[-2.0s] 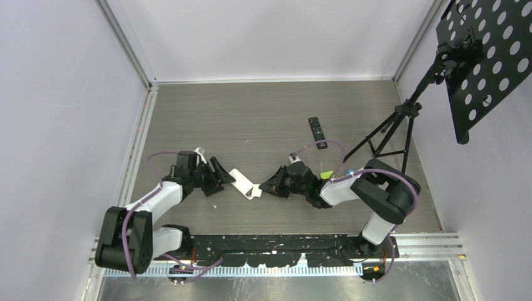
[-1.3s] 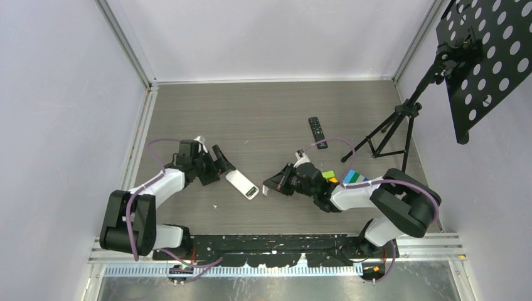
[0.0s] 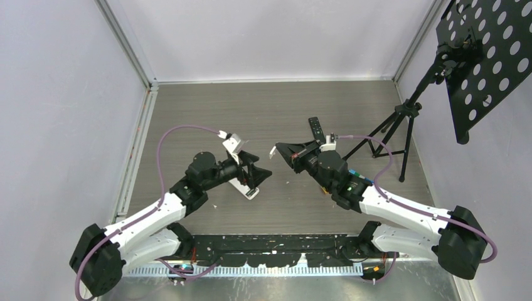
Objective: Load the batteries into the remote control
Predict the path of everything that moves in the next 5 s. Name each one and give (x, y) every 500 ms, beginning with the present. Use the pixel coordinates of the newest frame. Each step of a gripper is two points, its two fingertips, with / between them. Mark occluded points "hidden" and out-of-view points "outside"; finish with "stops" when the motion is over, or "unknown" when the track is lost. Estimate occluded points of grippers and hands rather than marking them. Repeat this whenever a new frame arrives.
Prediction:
small white battery cover: (273, 152) (271, 151) (269, 151) (268, 148) (268, 145) (269, 146) (271, 148) (268, 156) (257, 178) (254, 185) (252, 192)
robot's left gripper: (259, 158)/(271, 170) (265, 152)/(275, 163) (267, 153)/(273, 159) (268, 152)/(269, 153) (268, 144)/(269, 144) (267, 143)/(267, 144) (270, 145)/(270, 146) (252, 137)/(271, 158) (210, 160)/(228, 153) (219, 172)/(234, 165) (217, 174)/(233, 167)
robot's right gripper: (277, 145)/(277, 145) (275, 144)/(275, 144) (274, 145)/(274, 145) (274, 145)/(274, 145) (269, 135)/(272, 144) (271, 142)/(273, 146) (272, 143)/(273, 144) (281, 145)/(282, 146) (249, 186)/(251, 187) (243, 208)/(245, 207) (251, 194)/(252, 194)

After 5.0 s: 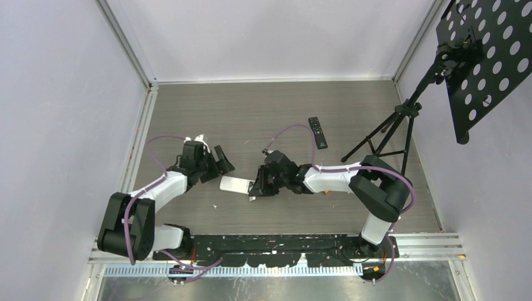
robot's left gripper: (217, 174)/(233, 167) (213, 175)/(228, 168) (212, 182)/(227, 174) (216, 185)/(226, 179) stops
robot's right gripper: (251, 194)/(252, 194) (249, 189)/(250, 189) (249, 184)/(250, 184) (249, 185)/(250, 186) (249, 184)/(250, 185) (249, 184)/(250, 185) (250, 184)/(252, 185) (250, 182)/(254, 184) (255, 184)/(260, 186) stops

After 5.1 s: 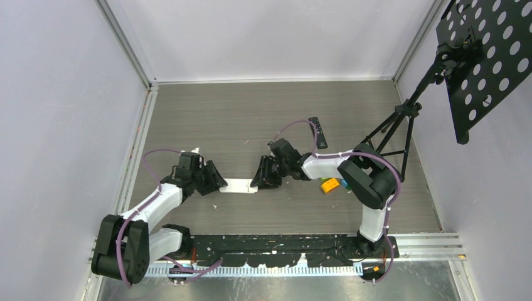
robot's right gripper: (252, 185)/(258, 187) (252, 186)/(257, 187) (251, 187)/(255, 188) (251, 188)/(254, 190) (248, 189)/(252, 191) (241, 185)/(250, 190) (242, 180)/(255, 186) (250, 181)/(256, 183) (247, 183)/(252, 185) (245, 185)/(252, 186) (241, 188)/(257, 187)

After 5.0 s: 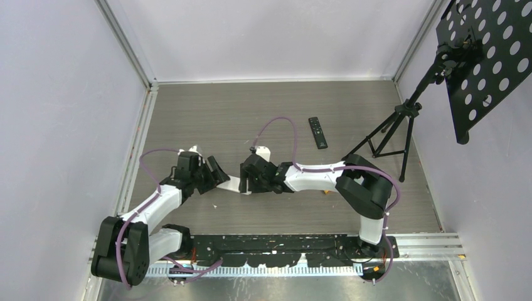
white remote control: (234, 185) (234, 184) (234, 184) (234, 184) (233, 184) (233, 182) (232, 183) (232, 181) (232, 179) hidden (278, 146)
robot's left gripper: (216, 185)/(229, 178) (215, 186)/(230, 178) (210, 188)/(227, 179) (216, 186)/(225, 182) (217, 185)/(224, 182) (216, 183)/(224, 179) (208, 168)/(226, 159) (188, 169)/(209, 160) (183, 170)/(205, 159) (187, 170)/(208, 160) (189, 166)/(212, 157)
robot's right gripper: (241, 188)/(257, 187) (250, 186)/(266, 189) (250, 185)/(259, 187) (249, 187)/(252, 188) (248, 188)/(251, 190) (247, 188)/(250, 189) (243, 179)/(261, 180) (239, 189)/(256, 175) (235, 189)/(247, 174) (264, 156)/(278, 154) (271, 154)/(292, 153)

